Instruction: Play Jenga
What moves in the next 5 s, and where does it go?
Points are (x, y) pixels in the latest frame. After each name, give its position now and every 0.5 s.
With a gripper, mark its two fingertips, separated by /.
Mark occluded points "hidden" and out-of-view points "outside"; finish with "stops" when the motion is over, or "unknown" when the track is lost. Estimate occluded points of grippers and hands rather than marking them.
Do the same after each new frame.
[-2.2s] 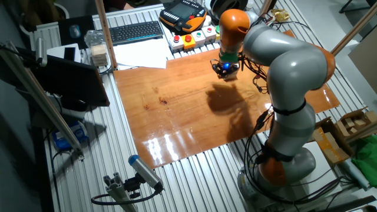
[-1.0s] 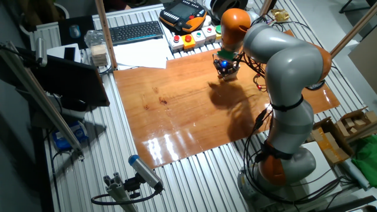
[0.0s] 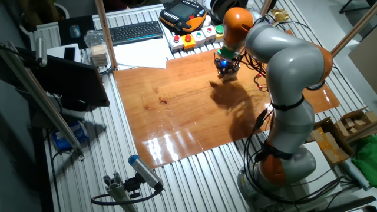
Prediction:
gripper: (221, 75)/(221, 75) (221, 75)/(221, 75) (220, 74)/(220, 74) (220, 74)/(220, 74) (219, 72)/(220, 73) (218, 72)/(218, 72) (218, 72)/(218, 72) stops

